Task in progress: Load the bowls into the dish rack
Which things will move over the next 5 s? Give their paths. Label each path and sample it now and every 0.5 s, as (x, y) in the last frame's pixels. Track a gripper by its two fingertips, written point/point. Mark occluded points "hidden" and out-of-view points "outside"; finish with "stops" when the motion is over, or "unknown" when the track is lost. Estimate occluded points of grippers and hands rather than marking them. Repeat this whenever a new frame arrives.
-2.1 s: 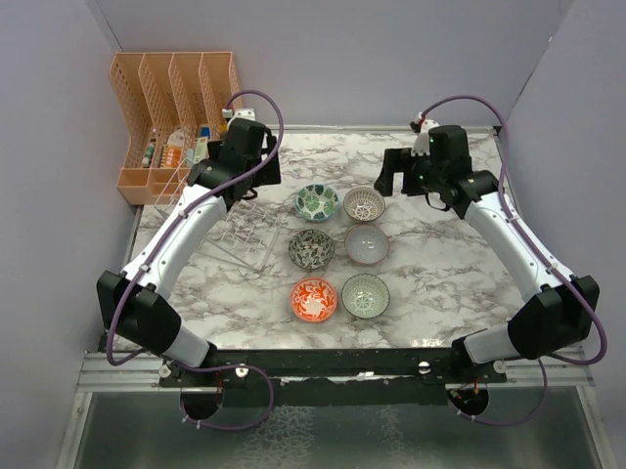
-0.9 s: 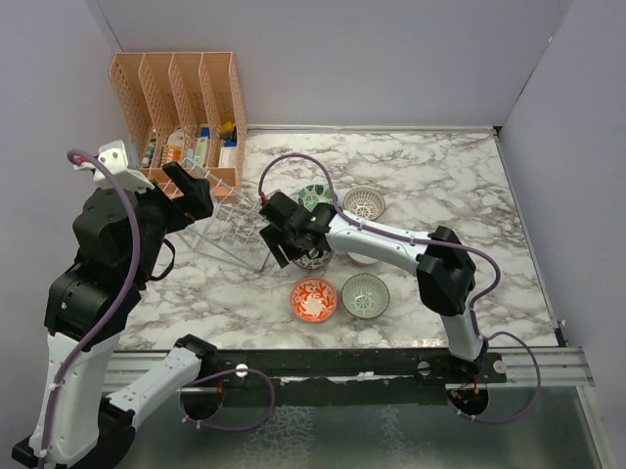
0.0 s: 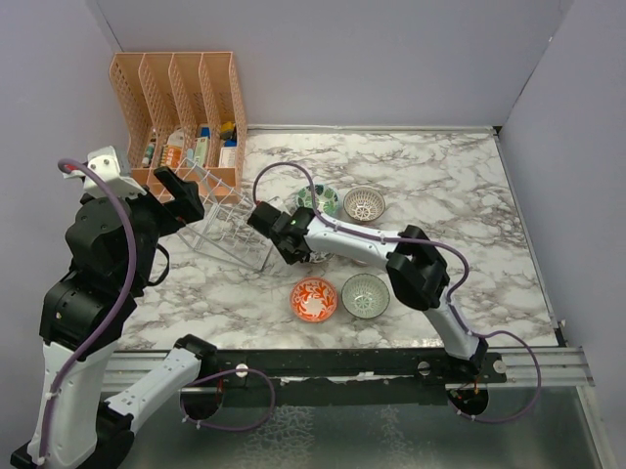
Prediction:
dark floral bowl with red outside: (309, 243) (292, 232) (260, 220) (250, 219) (244, 221) (241, 224) (243, 227) (246, 230) (246, 233) (246, 236) (248, 238)
robot's left gripper: (150, 195)/(194, 180) (148, 188)/(193, 175) (153, 177)/(200, 165) (158, 175)/(205, 166) (161, 175)/(209, 169) (165, 180)/(213, 176) (166, 179)/(213, 176) (169, 182)/(216, 179) (172, 185)/(218, 182) stops
robot's right gripper: (297, 257)/(297, 256) (271, 237)/(271, 237) (252, 210)/(252, 210) (251, 210)/(251, 210) (247, 199)/(247, 199) (248, 209)/(248, 209) (250, 215)/(250, 215) (251, 217)/(251, 217) (250, 220)/(250, 221) (249, 223)/(248, 224) (246, 223)/(247, 231)

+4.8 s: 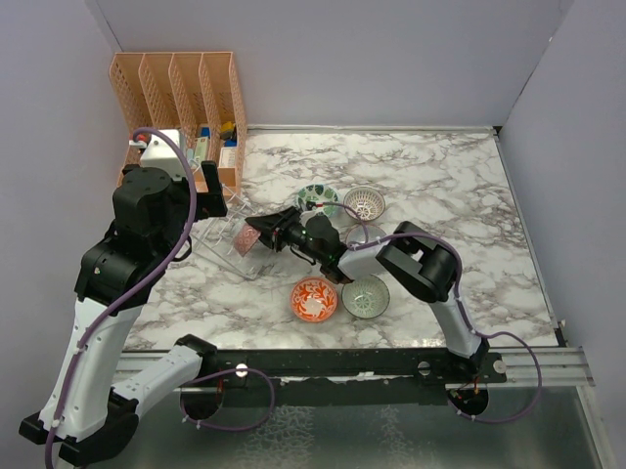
grey-blue bowl: (367, 244) (367, 244) (367, 244) (367, 244) (364, 240) (360, 234) (356, 228) (300, 191) (247, 202) (233, 209) (231, 215)
robot's left gripper: (173, 184)/(219, 182) (176, 184)/(222, 182) (179, 184)/(225, 182) (181, 181)/(226, 180) (182, 180)/(227, 178) (184, 179)/(229, 178) (185, 178)/(230, 177) (181, 166)/(228, 164) (174, 162)/(222, 162) (172, 165)/(220, 166) (171, 167)/(219, 169)
robot's right gripper: (246, 222)/(246, 226) (248, 223)/(249, 236) (258, 235)/(262, 253) (279, 238)/(292, 253) (329, 243)/(354, 243) (347, 250)/(361, 247) (342, 240)/(342, 240) (292, 181)/(292, 181) (247, 190)/(247, 190) (233, 193)/(233, 193) (230, 201)/(230, 201)

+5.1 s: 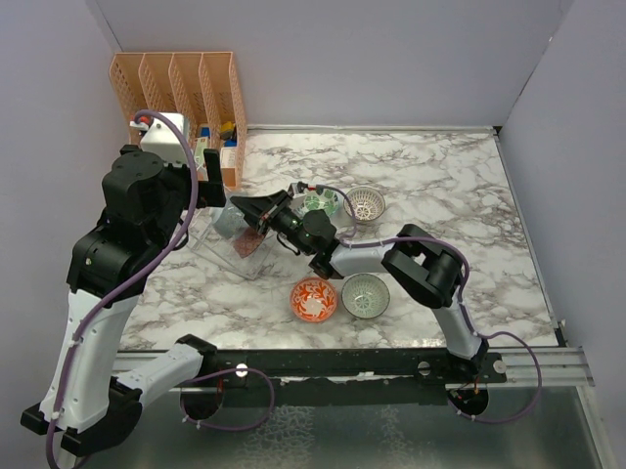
grey-blue bowl: (230, 217) (232, 222) (233, 226) (234, 227) (235, 227) (237, 228) stops
robot's right gripper: (231, 202)/(231, 202) (232, 207)/(232, 207) (232, 211)/(232, 212) (231, 212)/(231, 215) (229, 213)/(229, 218) (231, 218)/(232, 225) (240, 223)/(242, 233) (249, 233)/(252, 244) (254, 236)/(259, 247) (259, 226)/(271, 239) (264, 225)/(280, 241)

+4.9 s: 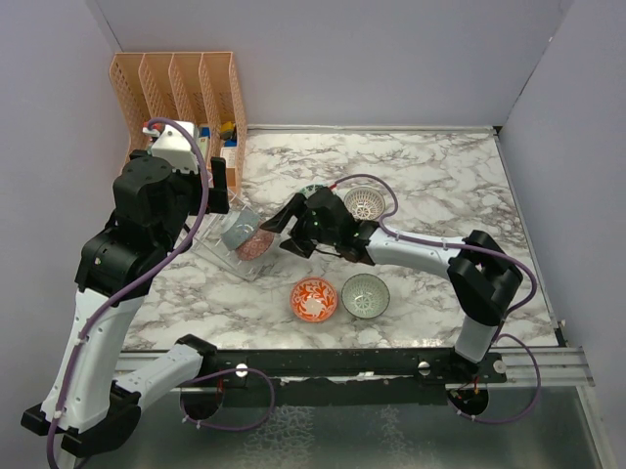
orange patterned bowl: (314, 299) (314, 299) (314, 299) (314, 299) (314, 299) (314, 299) (314, 299) (313, 298) (301, 290) (281, 272) (228, 215)
robot's left gripper: (176, 174)/(223, 178) (177, 173)/(224, 178) (176, 173)/(223, 178) (176, 172)/(223, 177) (176, 171)/(223, 176) (177, 171)/(224, 175) (160, 145)/(212, 144) (148, 157)/(199, 154) (142, 165)/(194, 164) (135, 156)/(189, 160) (154, 157)/(205, 168)
robot's right gripper: (264, 226)/(281, 243) (261, 223)/(276, 240) (254, 224)/(269, 240) (248, 220)/(263, 236) (257, 233)/(272, 249) (274, 239)/(297, 238) (285, 311)/(307, 297) (283, 317)/(298, 306) (299, 308)/(300, 307) (252, 275)/(252, 275) (218, 210)/(218, 210)

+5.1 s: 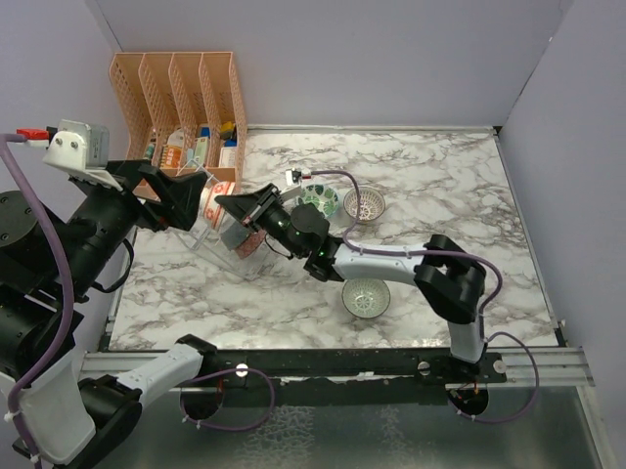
orange patterned bowl: (217, 203) (216, 196) (219, 206) (220, 211) (223, 215) (225, 219) stops
robot's left gripper: (155, 158)/(206, 169) (161, 162)/(211, 174) (167, 164)/(215, 177) (170, 166)/(218, 180) (173, 168)/(220, 182) (175, 167)/(222, 181) (175, 166)/(222, 180) (175, 167)/(222, 180) (183, 173)/(228, 185) (182, 175)/(228, 187) (176, 177)/(223, 191)
robot's right gripper: (216, 201)/(216, 201) (215, 190)/(215, 190) (219, 201)/(219, 201) (221, 207)/(221, 207) (222, 208)/(223, 212) (225, 213)/(228, 221) (233, 219)/(241, 231) (282, 246)/(299, 254) (341, 298)/(361, 297) (342, 303)/(352, 302) (338, 292)/(338, 292)

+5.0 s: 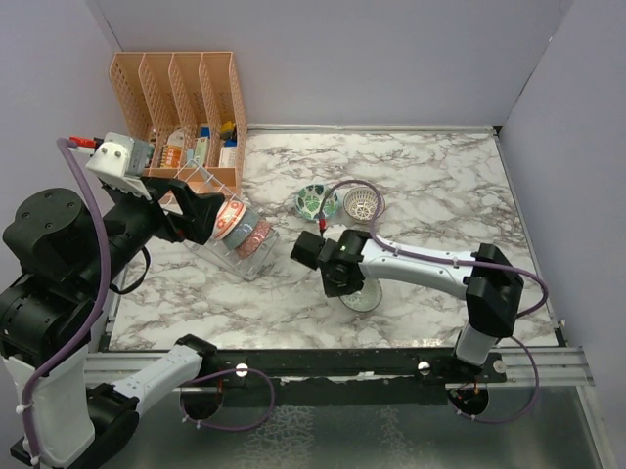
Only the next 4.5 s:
pale green patterned bowl: (359, 289) (291, 245) (223, 201) (199, 187) (206, 195) (212, 203) (215, 208) stops
robot's left gripper: (177, 177)/(223, 191) (158, 168)/(208, 184) (160, 168)/(210, 186) (166, 171)/(214, 189) (169, 172)/(217, 190) (172, 173)/(220, 191) (170, 172)/(218, 191) (169, 172)/(218, 190) (170, 172)/(218, 190) (178, 168)/(225, 182)
robot's right gripper: (339, 293)/(339, 293) (259, 214)/(259, 214) (206, 184)/(206, 184) (201, 184)/(201, 185) (209, 195)/(209, 195) (212, 199)/(212, 203) (210, 201)/(213, 212) (224, 213)/(232, 225) (272, 199)/(289, 207) (342, 207)/(361, 206)

